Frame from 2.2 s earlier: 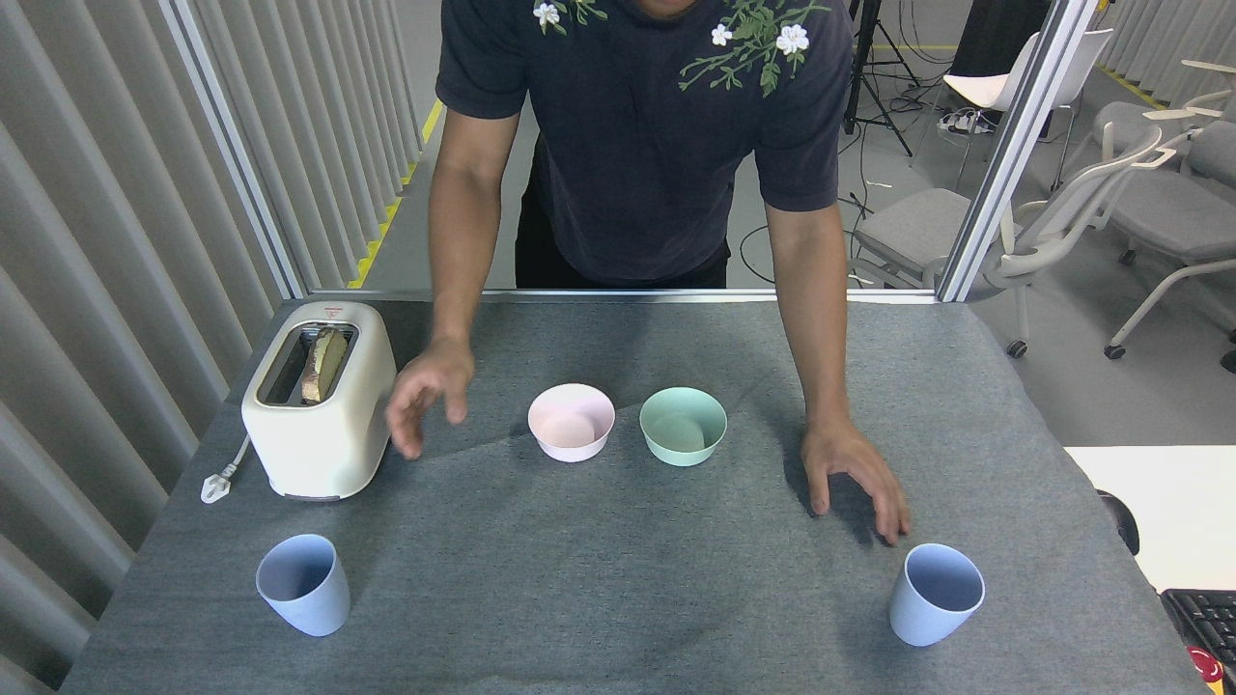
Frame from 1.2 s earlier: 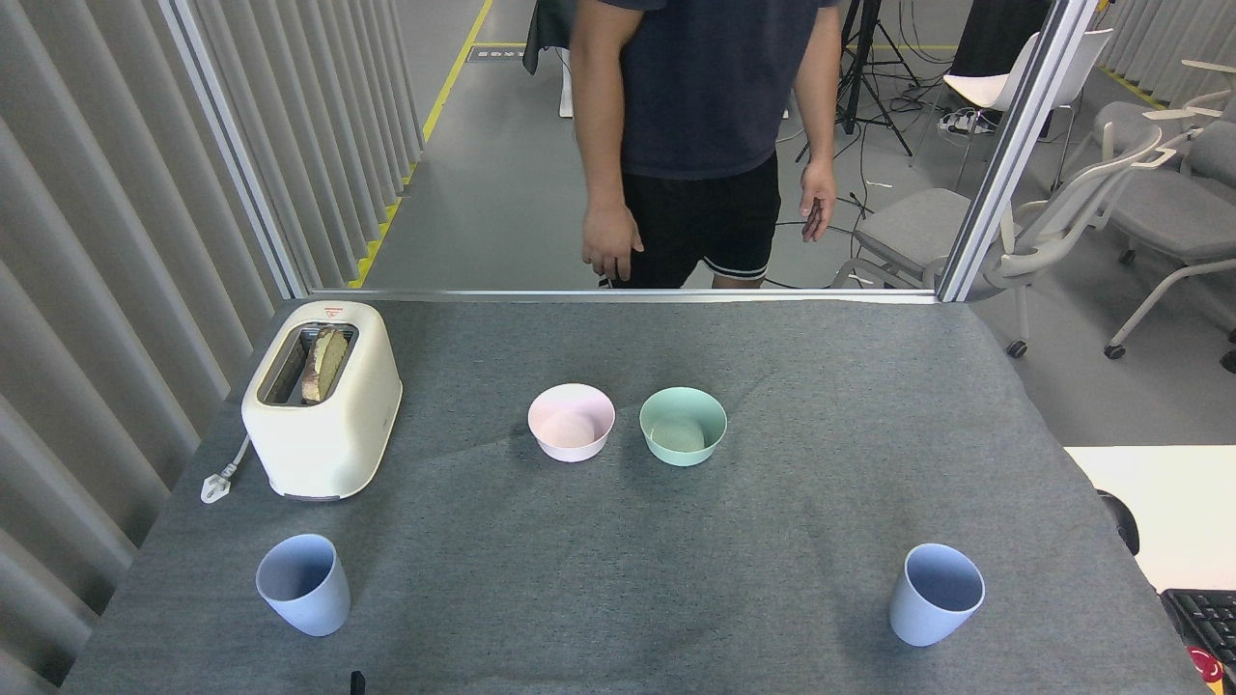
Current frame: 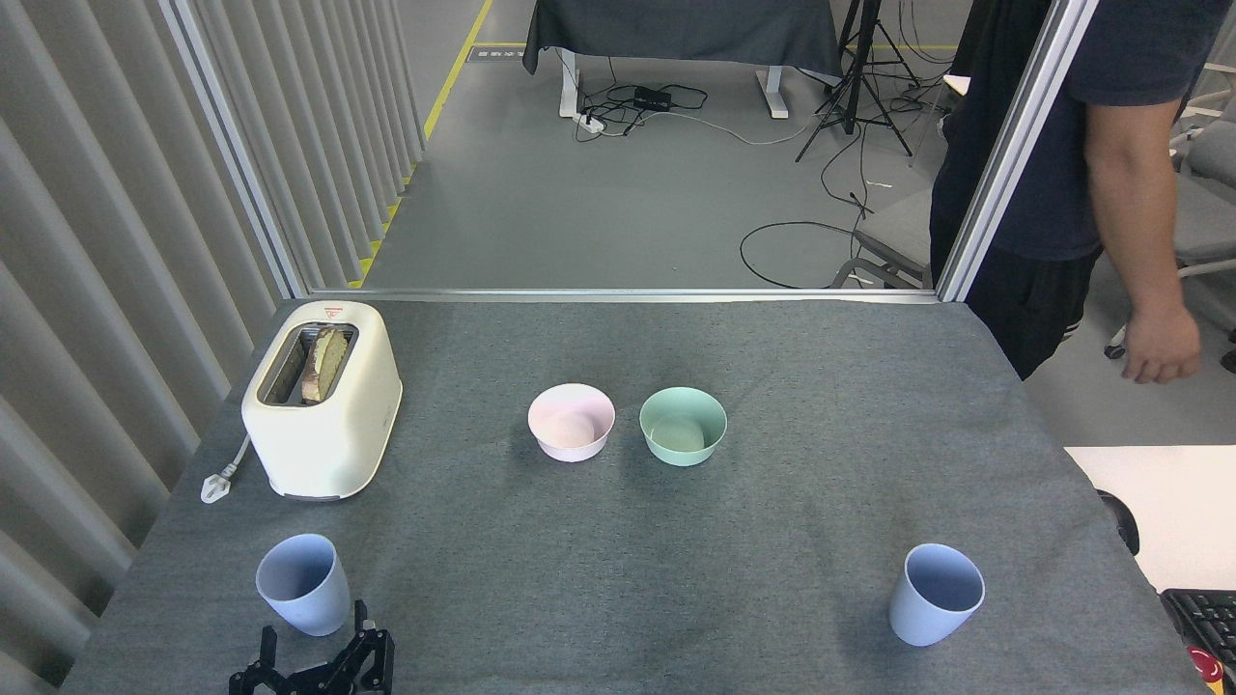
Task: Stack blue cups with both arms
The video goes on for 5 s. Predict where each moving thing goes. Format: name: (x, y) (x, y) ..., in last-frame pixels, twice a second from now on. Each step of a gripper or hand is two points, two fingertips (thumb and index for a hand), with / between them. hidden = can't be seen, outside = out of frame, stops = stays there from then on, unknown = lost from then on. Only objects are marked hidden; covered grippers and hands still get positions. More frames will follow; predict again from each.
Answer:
blue cup: (303, 585) (303, 585) (299, 582) (360, 570) (487, 586) (561, 605) stops
hand on the left: (1193, 363)/(1182, 376) (1084, 330)/(1052, 353) (1090, 292)/(1058, 310) (1158, 325)/(1128, 349) (1170, 369)/(1144, 395) (1192, 392)/(1171, 412) outside outside outside outside outside
robot's left gripper: (282, 629)/(366, 606) (286, 612)/(368, 589) (286, 586)/(342, 569) (317, 551)/(363, 542) (512, 583)/(556, 599) (558, 592)/(606, 609) (542, 605)/(617, 631) (526, 647)/(603, 669) outside outside outside
robot's right gripper: outside outside outside outside outside outside outside outside outside (963, 686)/(874, 686) (958, 634)/(874, 633)

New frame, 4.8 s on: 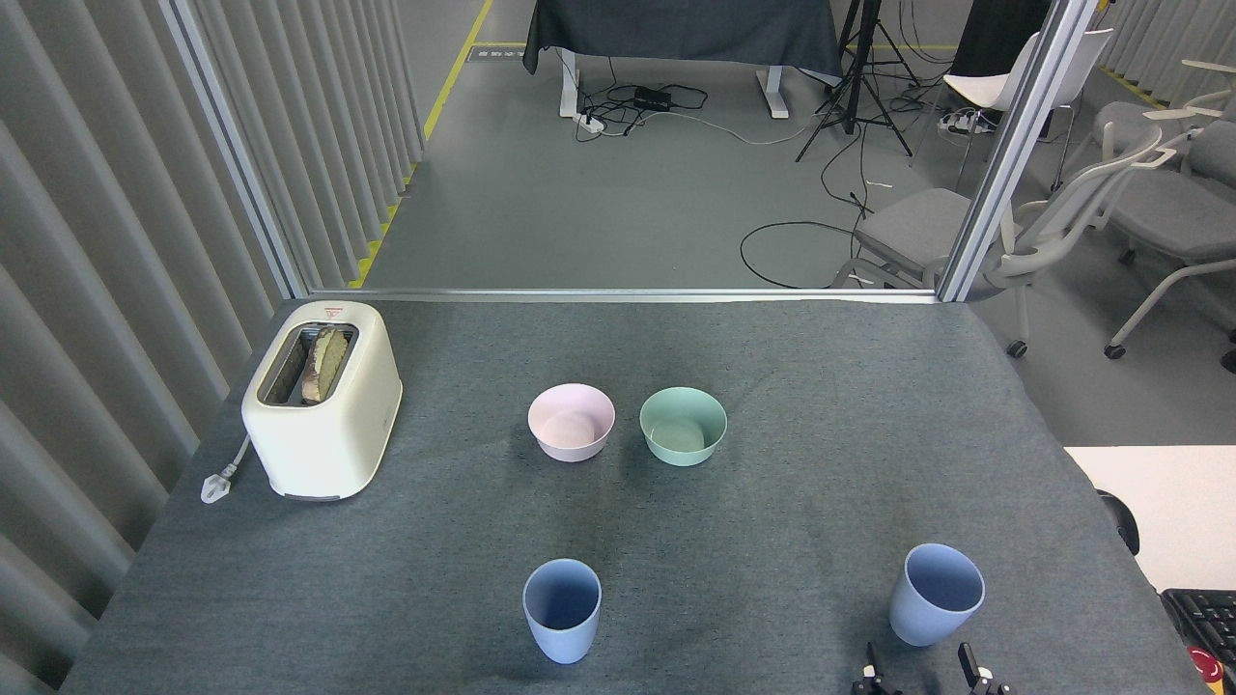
blue cup: (937, 593) (937, 593) (937, 593) (937, 593) (937, 593) (883, 565) (635, 485) (556, 523) (557, 550) (559, 560) (562, 574)
robot's right gripper: (955, 638)/(871, 639) (988, 637)/(902, 631) (984, 633)/(899, 626) (979, 612)/(894, 605) (968, 588)/(892, 582) (940, 551)/(887, 549) (648, 423)/(595, 440) (573, 502)/(516, 527) (576, 527)/(517, 552) (581, 539)/(520, 565) (596, 544)/(512, 579)

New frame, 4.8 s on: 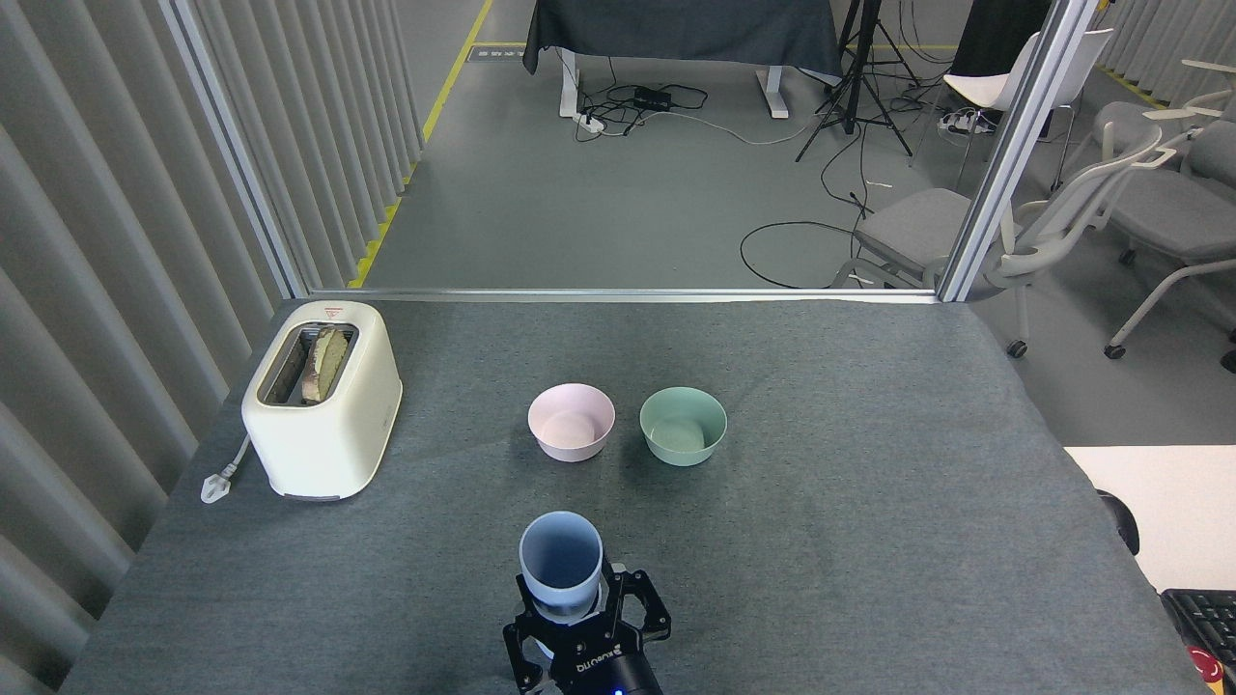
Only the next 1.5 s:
hand on the left: outside outside (1176, 237)/(1149, 253) (1202, 314)/(1175, 334)
robot's right gripper: (597, 546)/(513, 581) (612, 489)/(519, 521) (866, 631)/(779, 634) outside

